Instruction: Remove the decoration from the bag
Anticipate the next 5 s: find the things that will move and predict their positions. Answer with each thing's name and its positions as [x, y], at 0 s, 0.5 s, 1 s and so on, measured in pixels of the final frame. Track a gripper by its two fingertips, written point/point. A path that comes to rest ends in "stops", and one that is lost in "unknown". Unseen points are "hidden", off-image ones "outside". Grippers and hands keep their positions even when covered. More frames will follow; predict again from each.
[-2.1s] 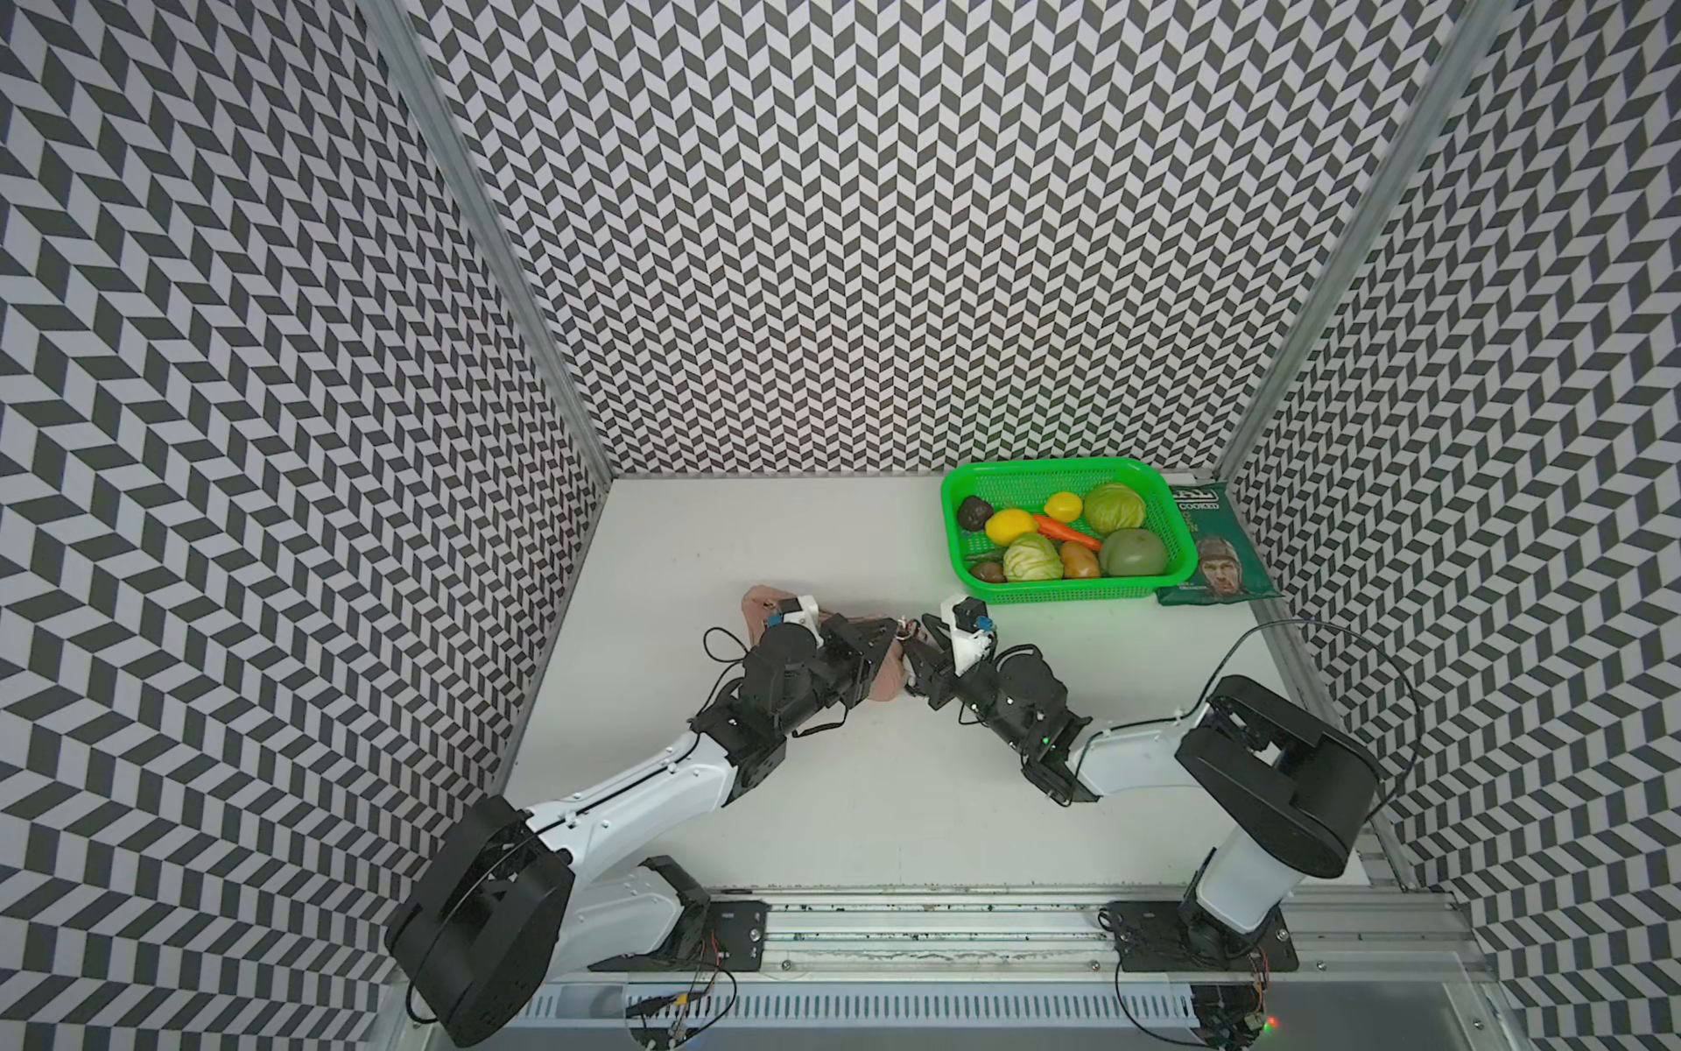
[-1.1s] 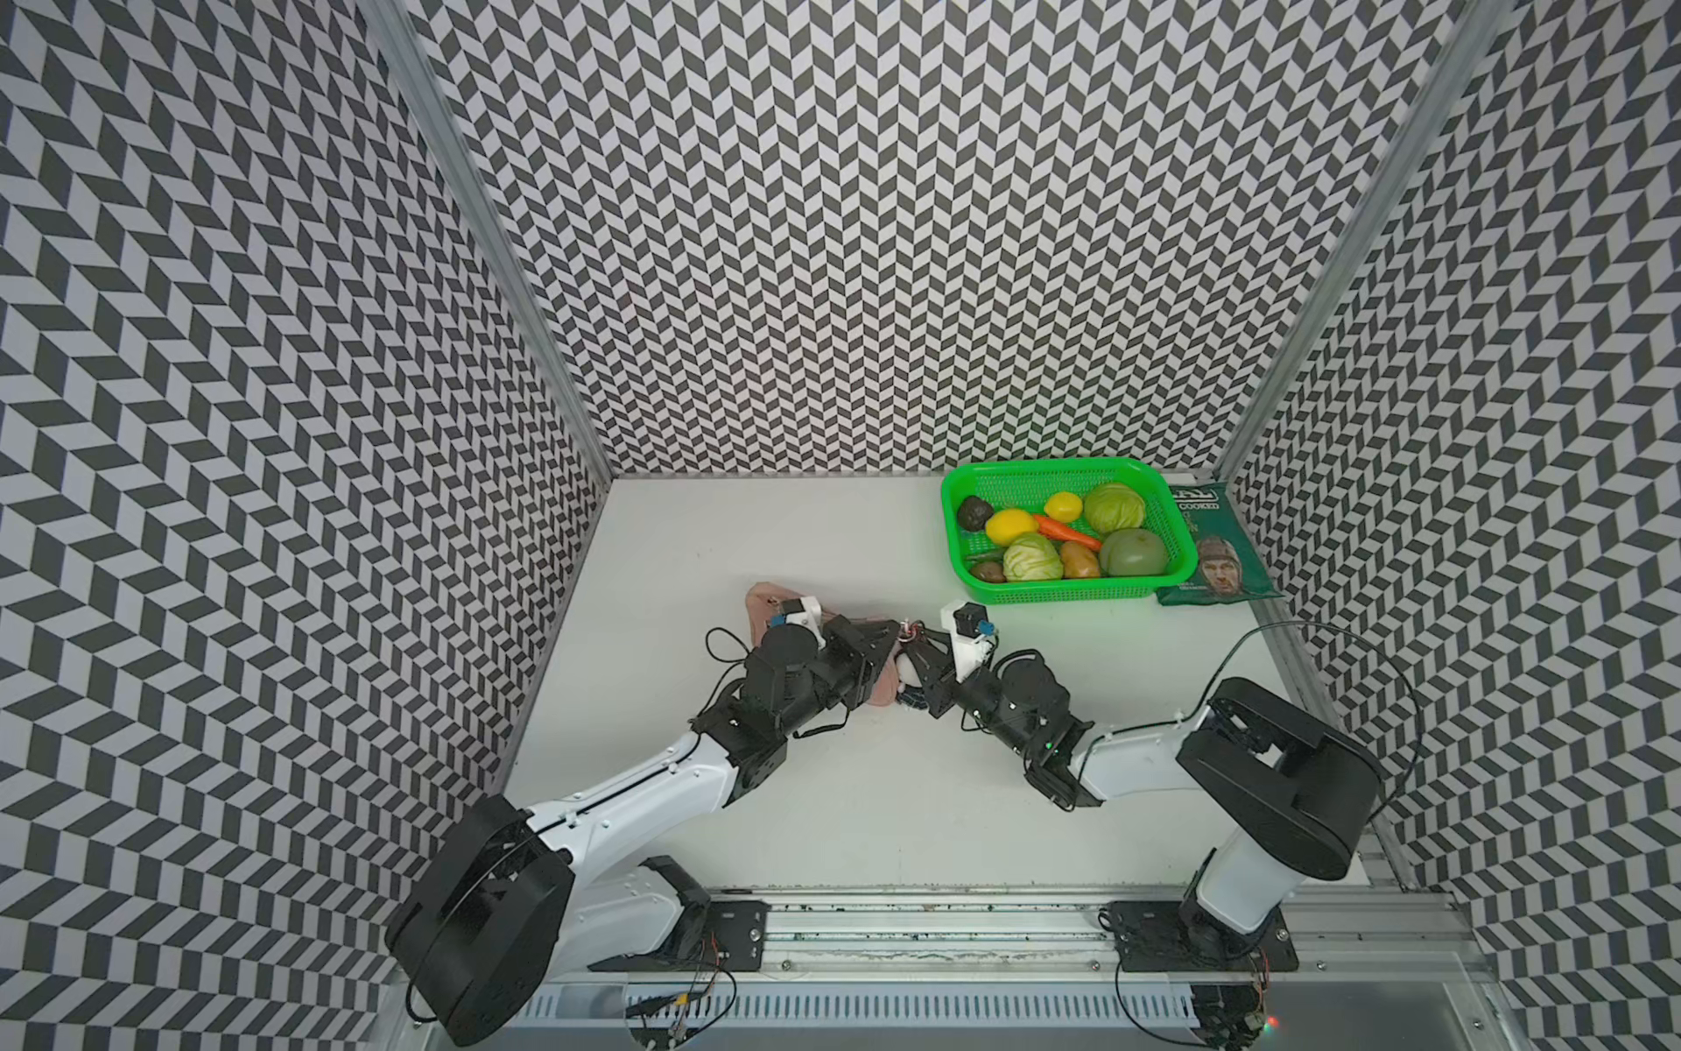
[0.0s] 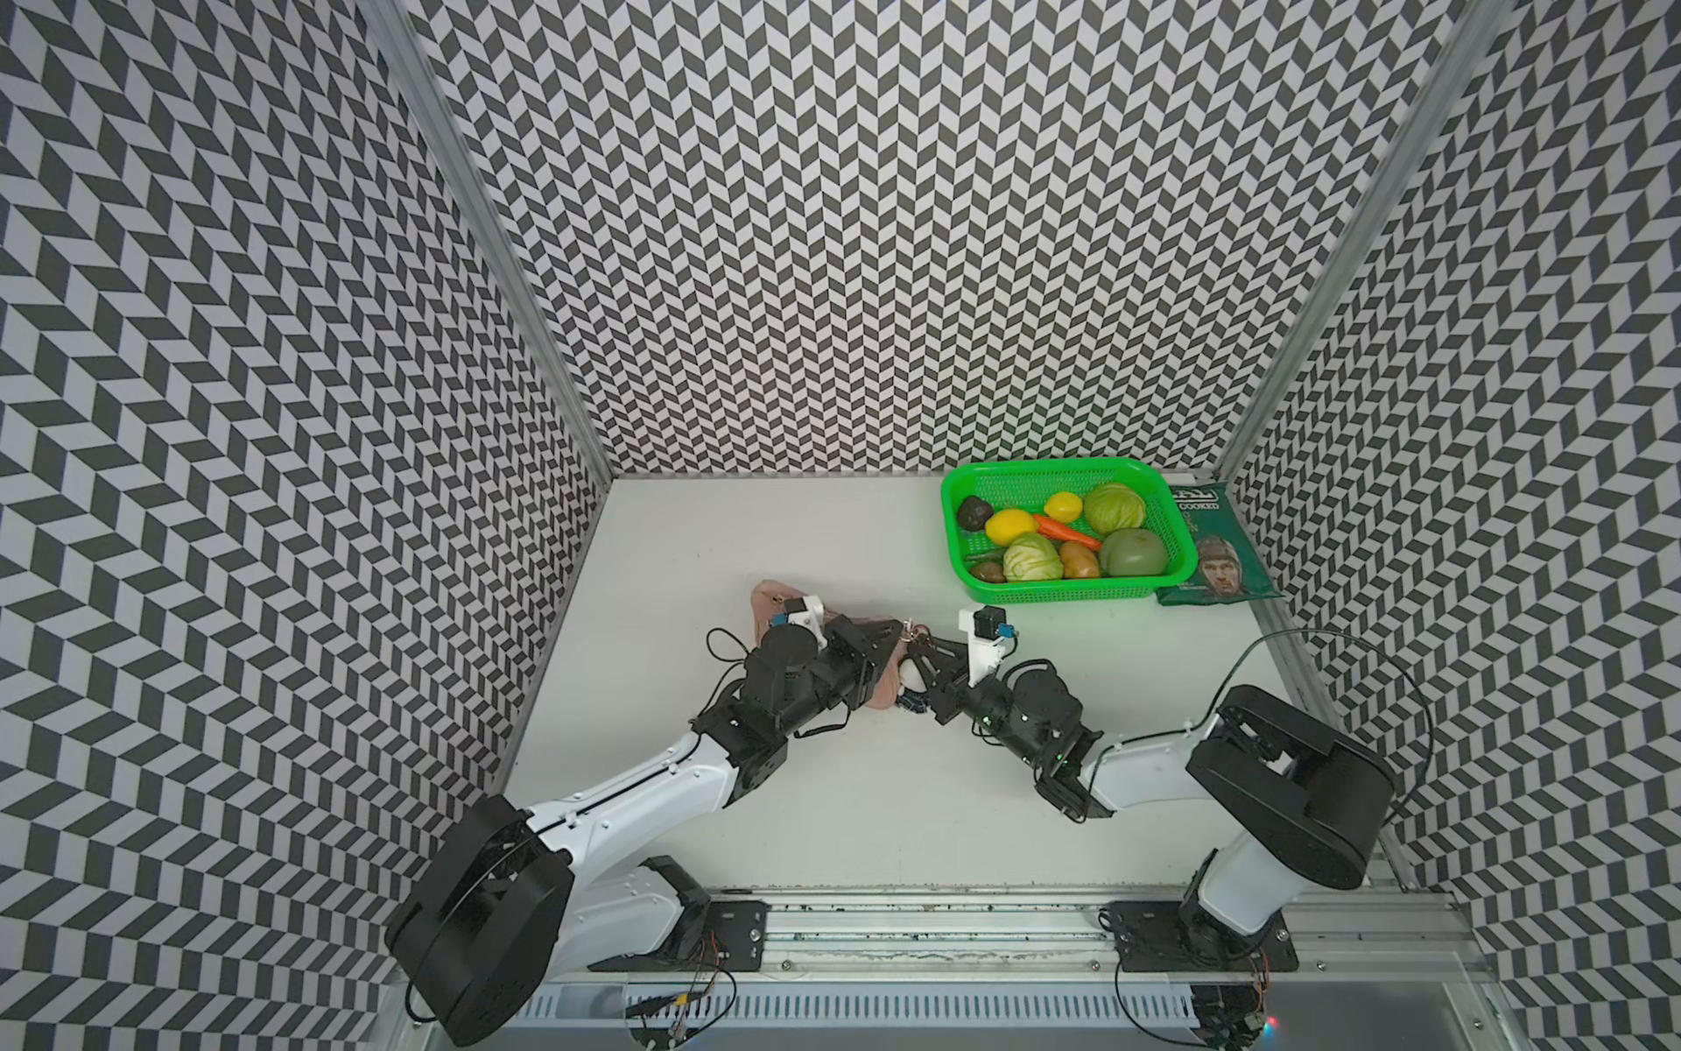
black and white plush keychain: [911, 678] [918, 672] [923, 671] [923, 674] [920, 675] [912, 696] [900, 716] stops
robot's left gripper: [898, 629]/[898, 625] [898, 624]/[899, 621] [896, 623]/[897, 619] [897, 626]/[897, 622] [894, 629]/[895, 625] [883, 652]/[883, 648] [877, 668]/[878, 664] stops
robot's right gripper: [912, 642]/[920, 637] [915, 631]/[922, 628] [924, 621]/[931, 618] [899, 656]/[920, 643] [931, 676]/[967, 657] [951, 673]/[991, 654] [920, 671]/[957, 647] [910, 680]/[947, 655] [909, 698]/[948, 668] [886, 699]/[927, 672] [881, 682]/[918, 662]

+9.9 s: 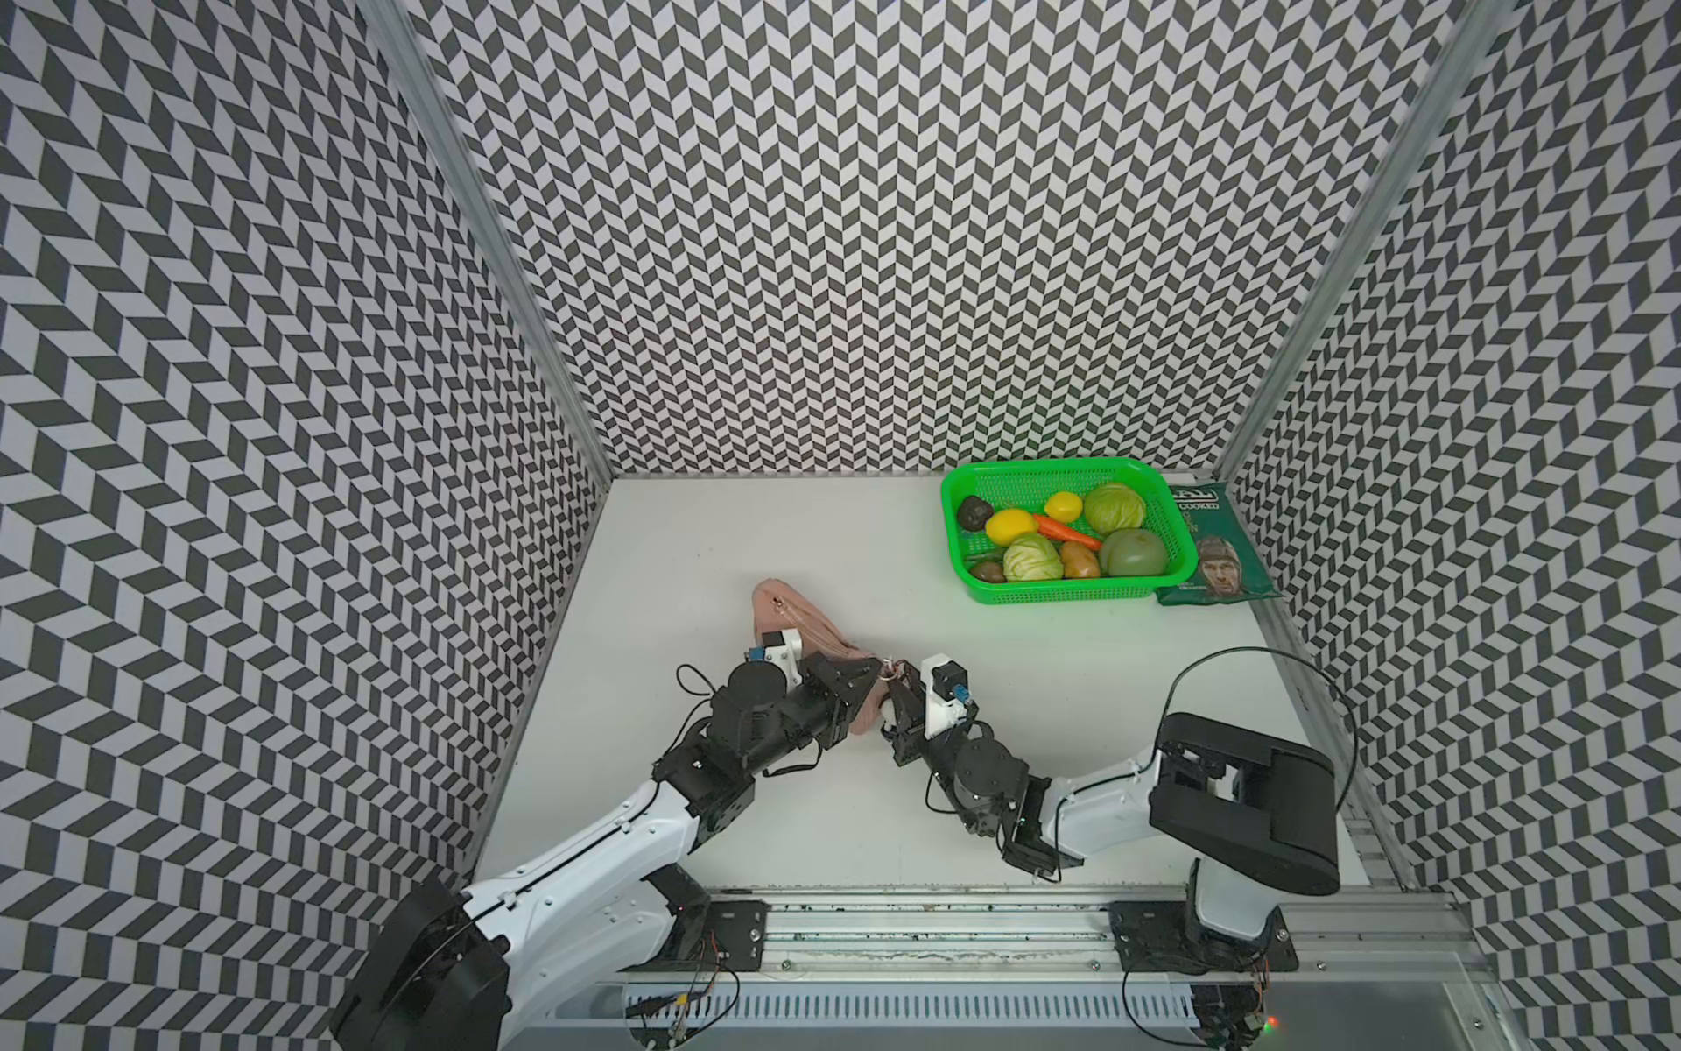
pink pouch bag: [817, 660] [817, 660] [817, 657] [817, 652] [817, 646] [837, 642] [852, 642] stops
black and white plush keychain: [898, 712] [898, 709] [901, 702] [909, 683] [932, 673] [961, 700] [976, 706] [975, 692] stops
robot's left gripper: [876, 667]/[877, 663] [876, 666]/[876, 662] [881, 657]/[882, 653] [889, 653]/[890, 649] [893, 651]/[894, 647] [919, 639]/[920, 636] [926, 634]/[942, 594] [926, 597]/[944, 553] [903, 574]/[920, 535] [801, 511]/[843, 476] [618, 543]/[692, 505]
robot's right gripper: [892, 672]/[906, 667] [893, 669]/[906, 665] [895, 658]/[907, 655] [909, 638]/[919, 636] [935, 628]/[940, 628] [957, 669]/[962, 667] [979, 669]/[983, 669] [973, 641]/[977, 641] [956, 632]/[990, 635] [1006, 565]/[1061, 583] [1150, 550]/[1216, 587]

